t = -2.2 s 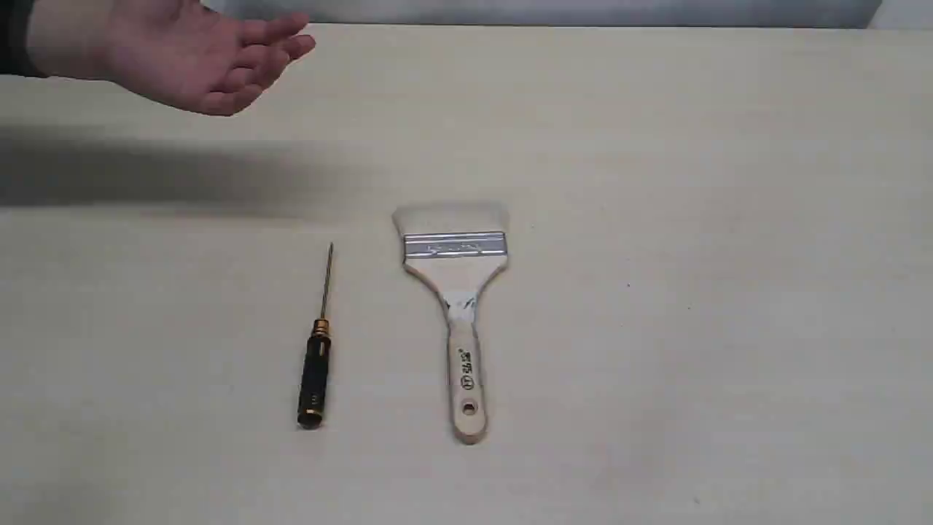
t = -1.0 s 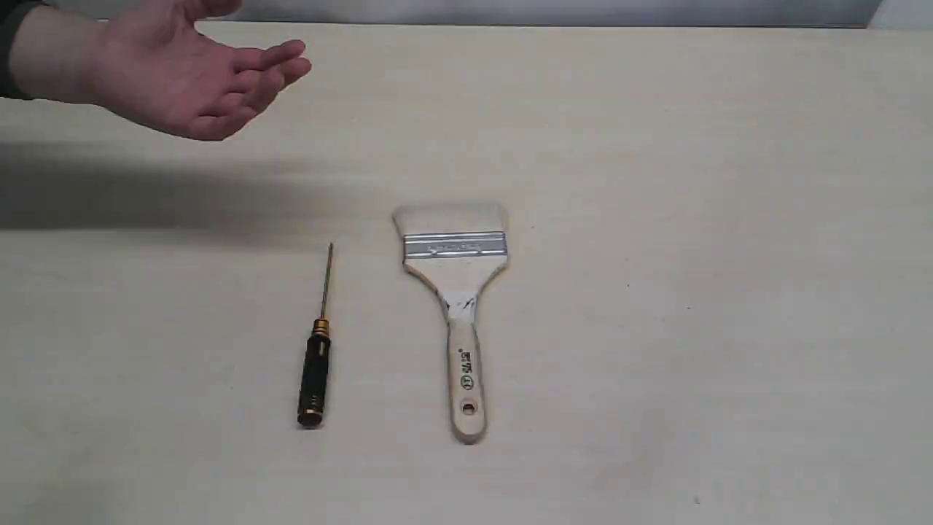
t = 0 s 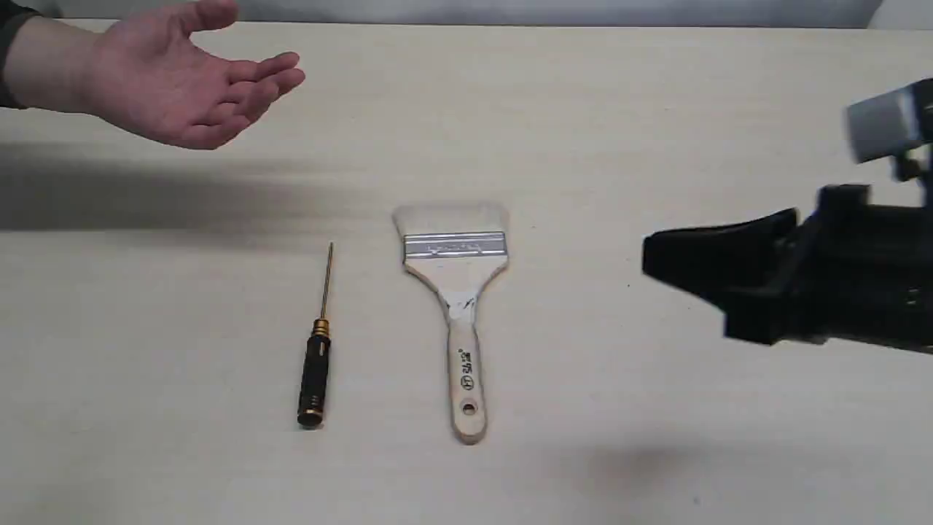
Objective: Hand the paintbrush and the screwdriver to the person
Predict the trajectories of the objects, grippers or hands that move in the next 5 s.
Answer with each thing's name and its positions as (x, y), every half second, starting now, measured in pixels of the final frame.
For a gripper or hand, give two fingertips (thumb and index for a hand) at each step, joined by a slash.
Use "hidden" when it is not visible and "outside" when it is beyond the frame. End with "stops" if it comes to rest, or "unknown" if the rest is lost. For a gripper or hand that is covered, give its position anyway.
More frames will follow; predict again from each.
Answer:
wooden-handled paintbrush: (458, 311) (458, 311) (458, 311) (458, 311) (455, 307) (450, 300) (449, 301) (438, 301) (428, 286) (440, 307) (453, 372)
person's hand: (235, 12)/(299, 58) (236, 8)/(299, 55) (236, 6)/(300, 50) (238, 13)/(300, 59) (240, 20)/(299, 68) (242, 17)/(303, 65) (246, 14)/(307, 62) (249, 18)/(309, 66) (251, 18)/(310, 67) (255, 23)/(313, 72) (257, 31)/(314, 81)
robot's right gripper: (636, 252)/(640, 251) (419, 346)/(436, 328) (416, 324)/(466, 296) (431, 295)/(484, 271) (429, 325)/(476, 303) (439, 323)/(473, 306) (433, 345)/(489, 320) (433, 357)/(469, 340) (445, 345)/(473, 328) (410, 231)/(421, 225) (404, 271)/(430, 248)

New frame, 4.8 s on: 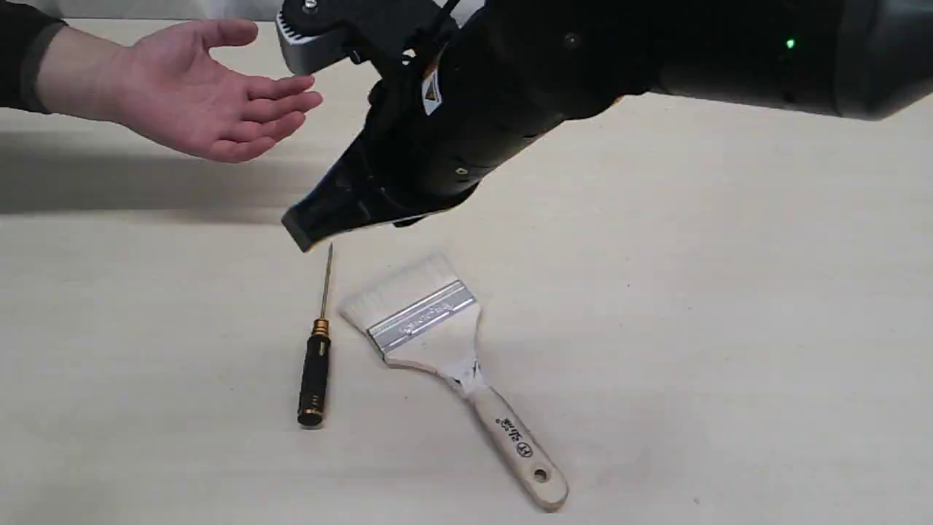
wooden-handled paintbrush: (453, 372) (453, 372) (453, 372) (453, 372) (443, 349) (425, 311) (407, 273) (308, 119) (208, 102) (166, 146) hidden
person's hand: (257, 31)/(313, 80) (257, 32)/(315, 81) (257, 26)/(315, 75) (257, 27)/(315, 77) (257, 28)/(315, 77) (257, 28)/(314, 77) (257, 28)/(313, 77) (248, 32)/(315, 89) (233, 44)/(331, 125) (195, 20)/(241, 120) outside
robot's right gripper: (365, 209)/(371, 205) (426, 362)/(474, 314) (461, 383)/(507, 339) (456, 392)/(503, 347) (447, 421)/(496, 379) (455, 412)/(482, 389) (414, 310)/(446, 287) (288, 126)/(327, 106) (198, 145)/(258, 114) (263, 191)/(330, 154) (276, 330)/(326, 287)

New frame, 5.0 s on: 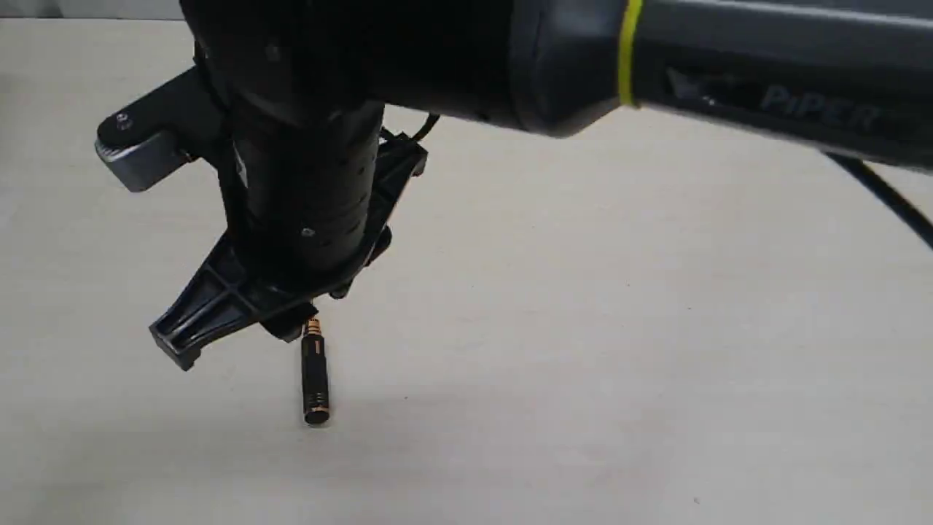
black and gold screwdriver: (313, 346) (313, 346) (313, 346) (310, 347) (304, 352) (295, 319) (241, 226) (180, 136) (162, 137) (108, 189) hidden
person's hand: outside outside (250, 2)/(322, 67) (271, 14)/(338, 91) (271, 30)/(336, 107) (263, 48)/(331, 128) (247, 67)/(321, 148) (237, 76)/(319, 163) (221, 93)/(308, 183) (113, 162)/(194, 228) outside
robot's right gripper: (276, 330)/(326, 287) (300, 413)/(363, 362) (268, 403)/(332, 356) (285, 382)/(343, 341) (300, 374)/(322, 359) (312, 359)/(334, 341) (235, 248)/(264, 227) (139, 161)/(169, 138) (140, 156)/(165, 137) (153, 188)/(215, 135) (212, 68)/(220, 62)

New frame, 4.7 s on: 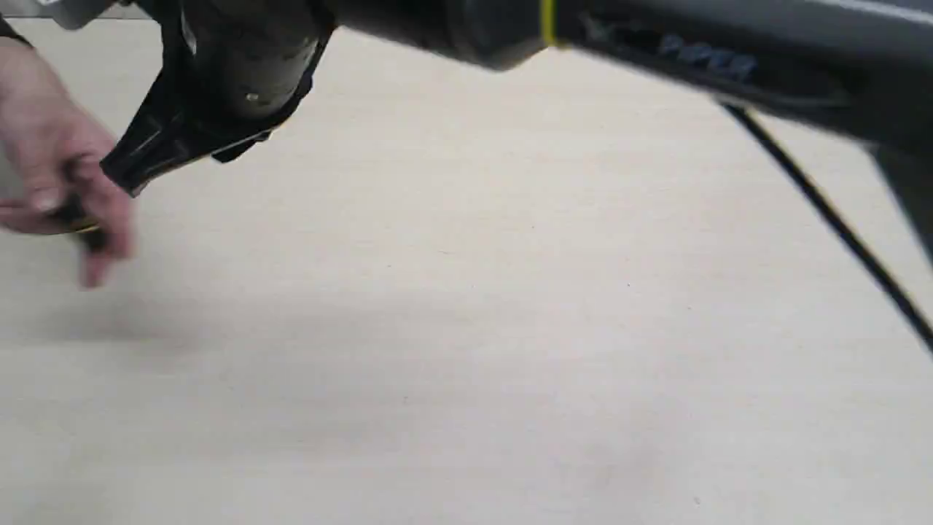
robot's right gripper: (198, 150)/(239, 116) (268, 62)/(276, 56) (448, 193)/(454, 187) (538, 348)/(543, 342) (545, 363)/(551, 357) (625, 227)/(631, 222) (849, 187)/(856, 184) outside outside outside outside

